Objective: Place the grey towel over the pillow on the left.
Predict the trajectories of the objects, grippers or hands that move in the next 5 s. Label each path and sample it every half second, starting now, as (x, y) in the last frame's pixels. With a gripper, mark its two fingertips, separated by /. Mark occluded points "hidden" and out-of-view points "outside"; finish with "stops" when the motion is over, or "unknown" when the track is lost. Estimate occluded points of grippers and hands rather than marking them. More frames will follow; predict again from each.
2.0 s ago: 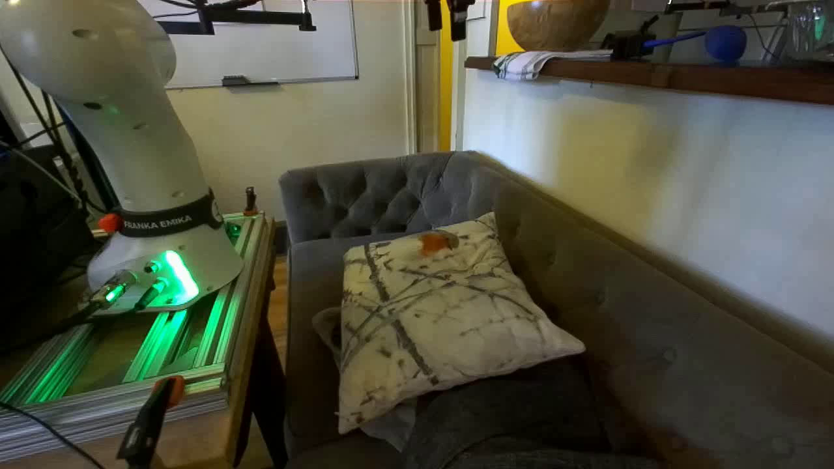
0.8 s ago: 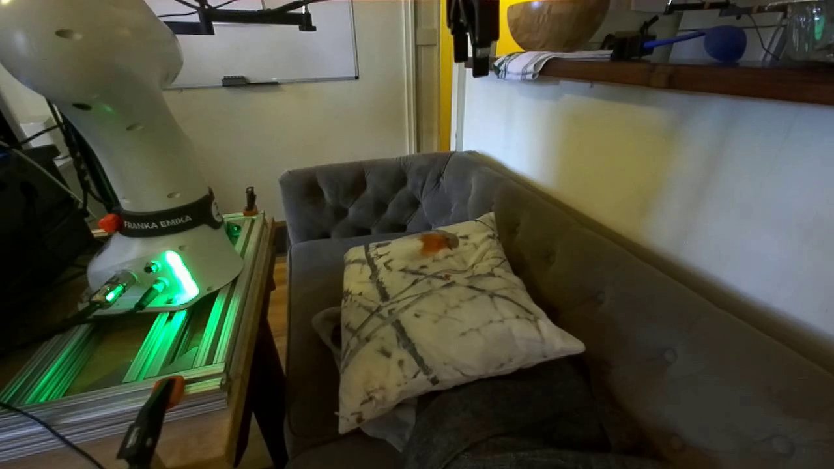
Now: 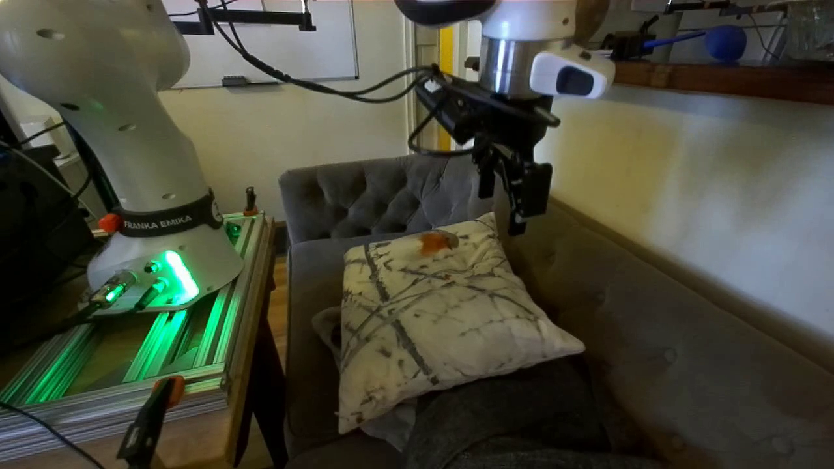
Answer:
dark grey towel: (511, 425) (511, 425) (511, 425) (511, 425) (511, 425) (511, 425) (511, 425) (512, 425) (514, 409) (516, 378) (505, 326)
white pillow with branch print: (440, 315) (440, 315) (440, 315) (440, 315) (440, 315) (440, 315) (440, 315) (440, 315) (439, 315) (435, 313) (429, 302)
gripper: (515, 235)/(487, 202) (517, 315)/(489, 272) (522, 313)/(493, 271) (543, 347)/(512, 301) (562, 409)/(528, 356) (574, 464)/(537, 406) outside/(541, 447) outside (544, 414)/(543, 412) (500, 299)/(499, 298) (454, 196)/(453, 195)

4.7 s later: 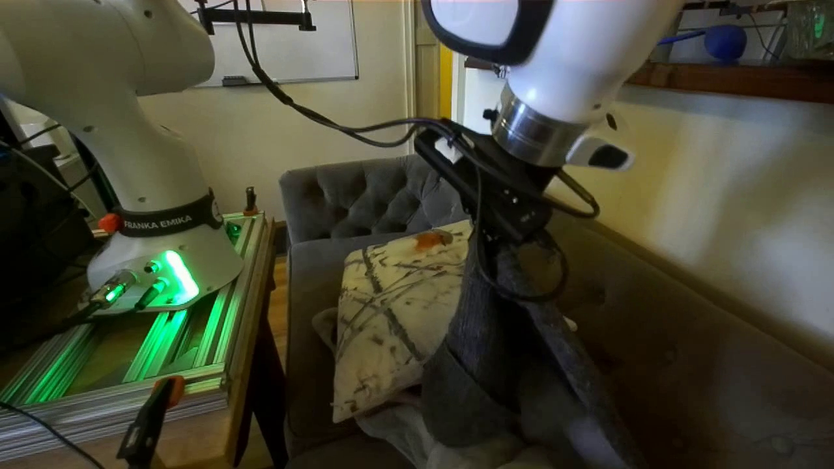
dark grey towel: (517, 363) (494, 294) (478, 293) (470, 300) (475, 315) (480, 328) stops
white pillow with branch print: (434, 313) (425, 293) (422, 289) (422, 291) (427, 301) (432, 308) stops
gripper: (476, 246)/(475, 245) (439, 174)/(438, 173) (407, 175)/(405, 174) (397, 191)/(396, 190) (423, 216)/(413, 207) (456, 249)/(425, 218) (485, 291)/(448, 248) (530, 346)/(501, 299) (553, 394)/(536, 342) (511, 378)/(514, 344) (500, 328)/(502, 321)

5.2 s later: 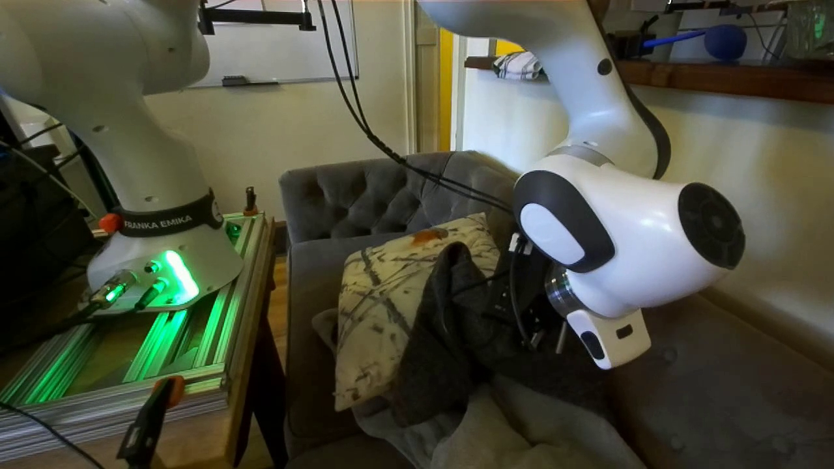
dark grey towel: (483, 332) (490, 330) (486, 320) (485, 305) (485, 289) (490, 263) (488, 233) (481, 228) (474, 251) (473, 272) (475, 286)
gripper: (512, 327)/(513, 326) (549, 291)/(549, 290) (500, 214)/(500, 213) (459, 178)/(459, 177) (455, 159)/(454, 159) (512, 85)/(512, 85) (504, 5)/(503, 5) outside (424, 84)/(423, 84) stops

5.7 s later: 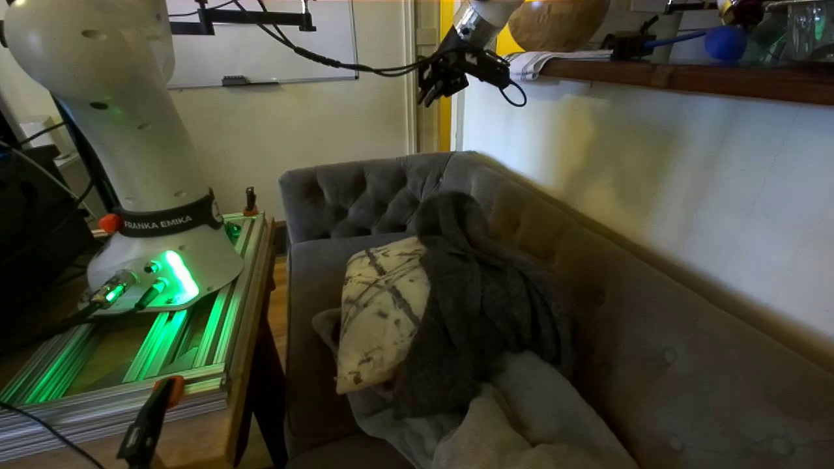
gripper: (426, 105)/(419, 103) (446, 96)/(419, 85) (432, 138)/(395, 115) (395, 207)/(360, 176) (416, 216)/(380, 187) (437, 320)/(404, 282) (424, 364)/(404, 318) (427, 393)/(414, 342) (430, 398)/(418, 347) (442, 427)/(431, 369) (436, 428)/(429, 372)

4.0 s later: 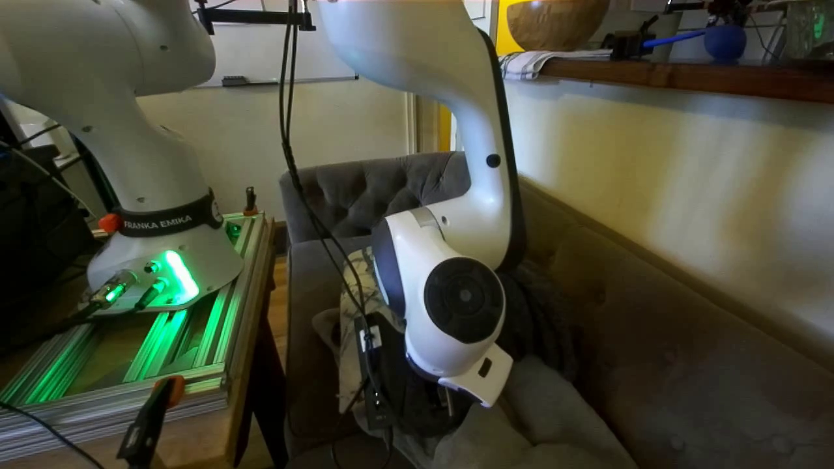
gripper: (430, 398)/(418, 347) (442, 427)/(431, 369) (436, 428)/(429, 372) (437, 420)/(431, 369) (434, 402)/(432, 379) (428, 387)/(428, 386) (425, 395)/(425, 394) (425, 399)/(423, 379) (426, 418)/(422, 370) (425, 406)/(421, 356) (418, 395)/(417, 349)

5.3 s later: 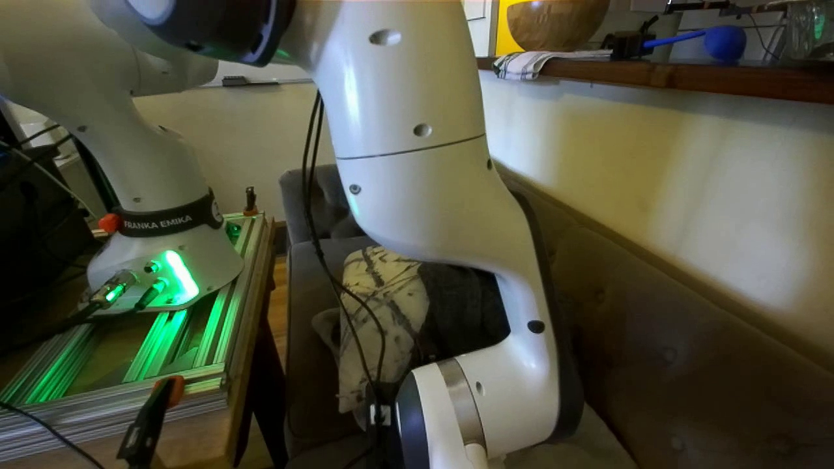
dark grey towel: (483, 318) (483, 318) (483, 318) (482, 318) (476, 312) (473, 303) (470, 293) (462, 288) (450, 288) (459, 315) (459, 318)
white pillow with branch print: (431, 311) (431, 311) (431, 311) (430, 310) (426, 304) (422, 295) (418, 286) (413, 283) (408, 284) (422, 304) (422, 304)
gripper: (414, 391)/(415, 346) (415, 374)/(415, 353) (418, 380)/(418, 377) (421, 374)/(420, 372) (399, 332)/(398, 329) (380, 275)/(378, 273) (391, 238)/(389, 238) (365, 231)/(362, 231) (340, 235)/(337, 235) (349, 244)/(327, 238) (398, 255)/(353, 240)

